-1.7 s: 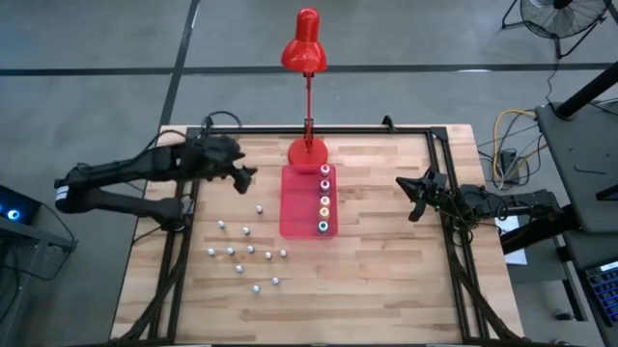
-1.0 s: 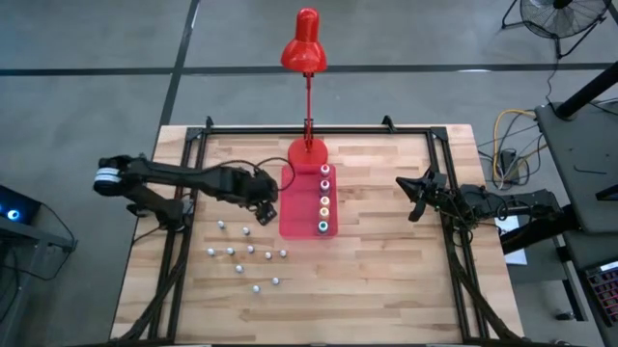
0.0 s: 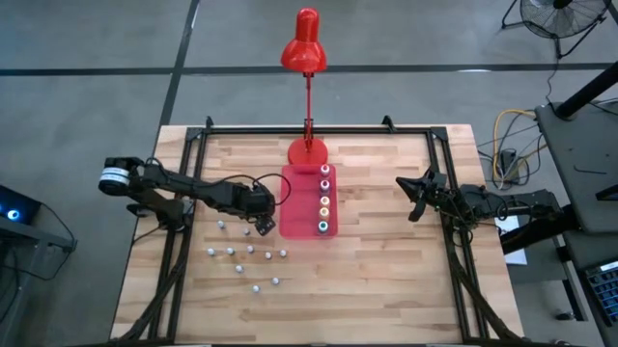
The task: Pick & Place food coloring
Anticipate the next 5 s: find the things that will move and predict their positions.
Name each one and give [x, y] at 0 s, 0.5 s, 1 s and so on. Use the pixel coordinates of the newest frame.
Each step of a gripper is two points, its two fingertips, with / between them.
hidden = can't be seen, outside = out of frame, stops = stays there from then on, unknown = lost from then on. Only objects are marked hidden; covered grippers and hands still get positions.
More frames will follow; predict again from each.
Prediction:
robot's left gripper: [259, 205]/[269, 217] [260, 207]/[267, 215] [261, 210]/[264, 213] [265, 208]/[267, 210] [269, 189]/[271, 191] [293, 175]/[294, 178] [303, 178]/[303, 180] [303, 183]/[303, 185] stops

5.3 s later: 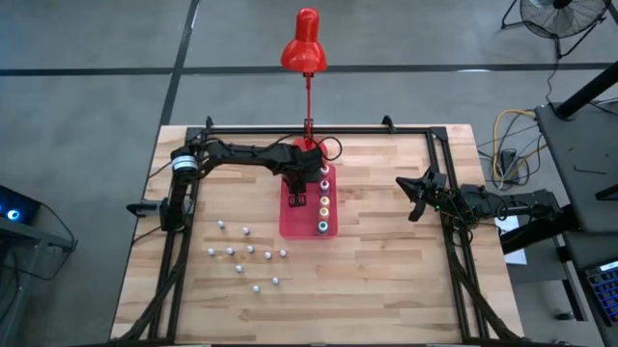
robot's left gripper: [302, 185]/[302, 188] [301, 182]/[302, 191] [299, 173]/[300, 183] [269, 184]/[275, 192] [267, 216]/[274, 224] [284, 237]/[293, 243] [271, 244]/[280, 250] [281, 251]/[289, 258] stops

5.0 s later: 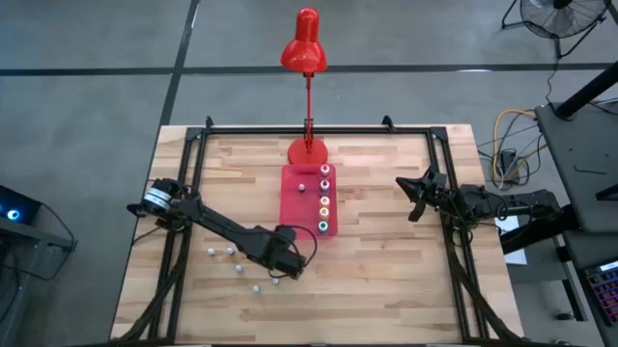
robot's left gripper: [283, 251]/[287, 254] [285, 252]/[286, 253] [283, 253]/[284, 255] [286, 235]/[286, 237] [294, 206]/[294, 208] [301, 185]/[302, 186] [305, 190]/[305, 192] stops

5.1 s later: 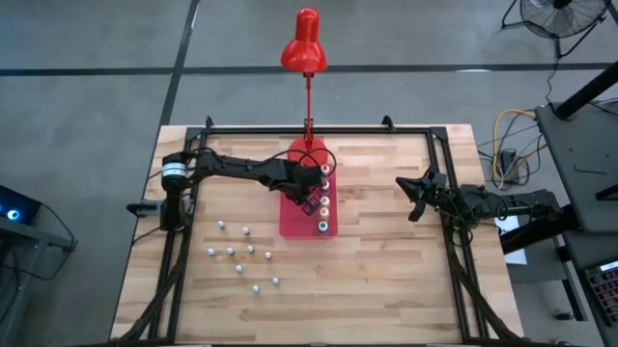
robot's left gripper: [303, 193]/[304, 194] [300, 192]/[305, 197] [300, 187]/[306, 194] [291, 211]/[292, 223] [269, 253]/[267, 265] [273, 274]/[273, 286] [275, 277]/[275, 289] [278, 275]/[278, 287] [278, 275]/[278, 287] [278, 279]/[278, 283] [284, 277]/[284, 280]

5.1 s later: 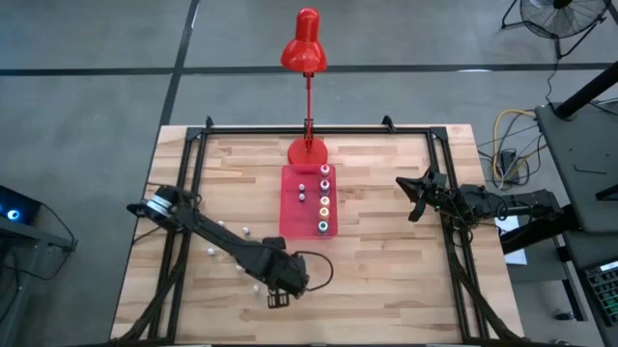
robot's left gripper: [285, 275]/[285, 278] [290, 252]/[290, 255] [298, 217]/[298, 220] [304, 190]/[305, 192] [304, 173]/[306, 174] [303, 173]/[305, 175] [302, 174]/[304, 176] [304, 174]/[306, 175] [299, 174]/[301, 176] stops

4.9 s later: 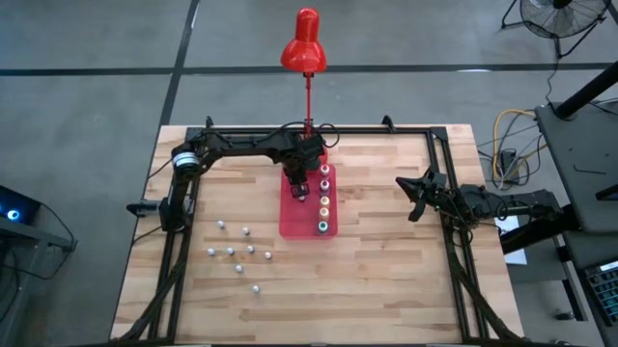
robot's left gripper: [300, 177]/[301, 180] [301, 179]/[301, 181] [301, 176]/[302, 178] [299, 178]/[300, 181] [301, 178]/[301, 180] [300, 176]/[302, 183] [299, 173]/[301, 180] [296, 165]/[299, 172] [267, 182]/[272, 189] [260, 215]/[267, 219] [265, 245]/[272, 249]

